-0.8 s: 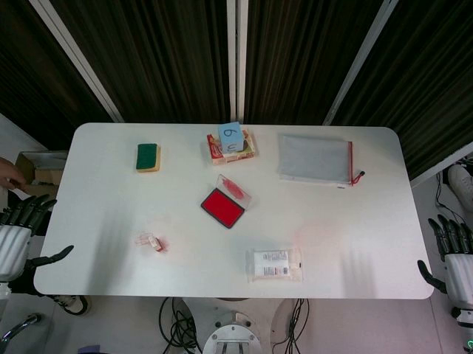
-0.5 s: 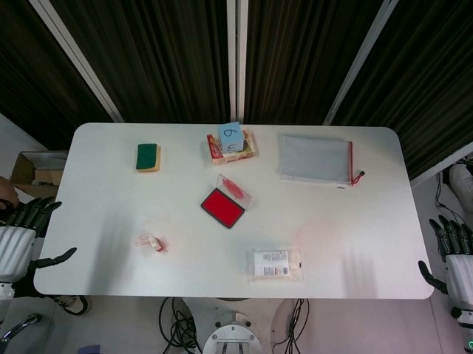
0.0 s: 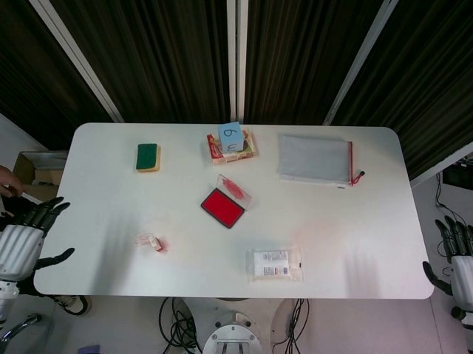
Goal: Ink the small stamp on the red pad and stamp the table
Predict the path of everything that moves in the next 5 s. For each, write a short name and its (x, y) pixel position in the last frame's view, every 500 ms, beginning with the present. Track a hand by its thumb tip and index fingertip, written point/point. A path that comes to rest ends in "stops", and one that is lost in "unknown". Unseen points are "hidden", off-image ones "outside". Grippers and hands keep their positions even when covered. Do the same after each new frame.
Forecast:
small white and red stamp: (155, 243) (155, 243) (155, 243) (155, 243) (155, 243) (155, 244) (157, 244) (167, 235) (195, 216) (216, 205) (222, 204)
left robot hand: (73, 249)/(69, 204) (111, 251)/(122, 216) (138, 254)/(154, 229) (151, 255)/(165, 238) (154, 250)/(165, 239) (155, 247)/(163, 238) (156, 249)/(163, 239) (168, 239)/(170, 230) (197, 221)/(198, 211) (218, 210)/(220, 200) (224, 209)/(226, 199)
right robot hand: (425, 263)/(436, 221) (433, 265)/(446, 223) (437, 265)/(450, 223) (439, 265)/(453, 223) (439, 265)/(453, 223) (436, 265)/(450, 223) (436, 265)/(450, 224) (433, 265)/(445, 223) (437, 266)/(450, 224) (444, 267)/(459, 225) (442, 267)/(456, 225)
human hand: (10, 195)/(19, 195) (19, 167)/(26, 168) (22, 175)/(29, 173) (12, 206)/(19, 207) (8, 195)/(15, 196) (18, 174)/(25, 172) (21, 196)/(28, 195) (7, 209)/(13, 209) (5, 212)/(12, 211) (21, 186)/(27, 186) (32, 153)/(37, 156)

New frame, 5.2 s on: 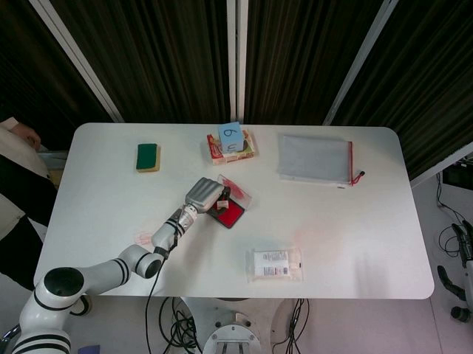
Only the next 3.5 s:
small white and red stamp: (222, 204) (216, 199) (167, 217) (148, 234) (148, 240) (152, 239) stops
left robot hand: (225, 209)/(226, 199) (219, 205)/(220, 194) (170, 221)/(170, 211) (151, 238)/(151, 229) (149, 244)/(150, 235) (150, 243)/(157, 233) (149, 245)/(158, 234) (149, 246)/(158, 235)
human hand: (33, 145)/(37, 149) (35, 150)/(42, 151) (26, 177)/(33, 176) (26, 178)/(33, 179) (31, 168)/(37, 170) (32, 176)/(39, 176) (30, 190)/(37, 189) (30, 189)/(37, 189)

